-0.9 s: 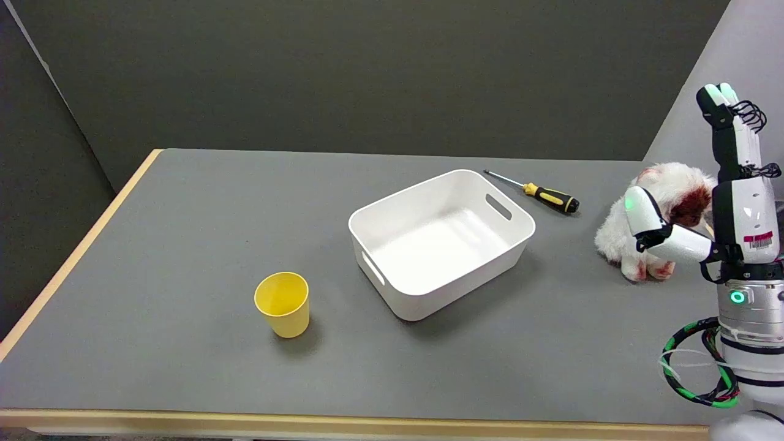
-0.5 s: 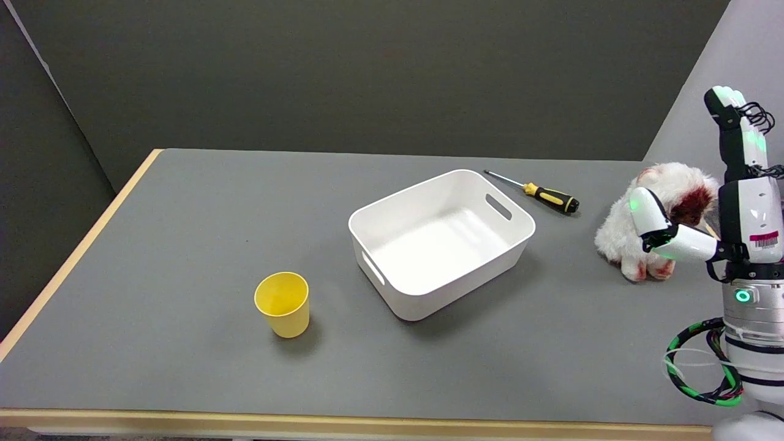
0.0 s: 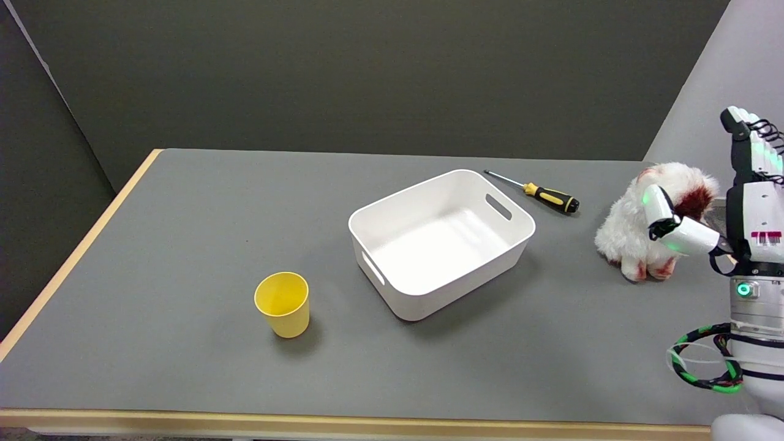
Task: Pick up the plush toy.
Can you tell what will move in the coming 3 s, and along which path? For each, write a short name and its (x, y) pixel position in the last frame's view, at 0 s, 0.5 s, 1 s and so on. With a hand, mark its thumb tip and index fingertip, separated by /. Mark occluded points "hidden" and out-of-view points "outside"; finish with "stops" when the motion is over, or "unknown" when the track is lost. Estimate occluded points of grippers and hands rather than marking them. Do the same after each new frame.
white and brown plush dog: (653, 221) (653, 221) (653, 221) (650, 221) (644, 226) (637, 229) (632, 224)
five-fingered robot hand: (652, 190)/(728, 114) (649, 180)/(722, 121) (646, 171)/(716, 129) (635, 173)/(701, 142) (617, 203)/(677, 168) (609, 223)/(666, 181) (603, 213)/(660, 173)

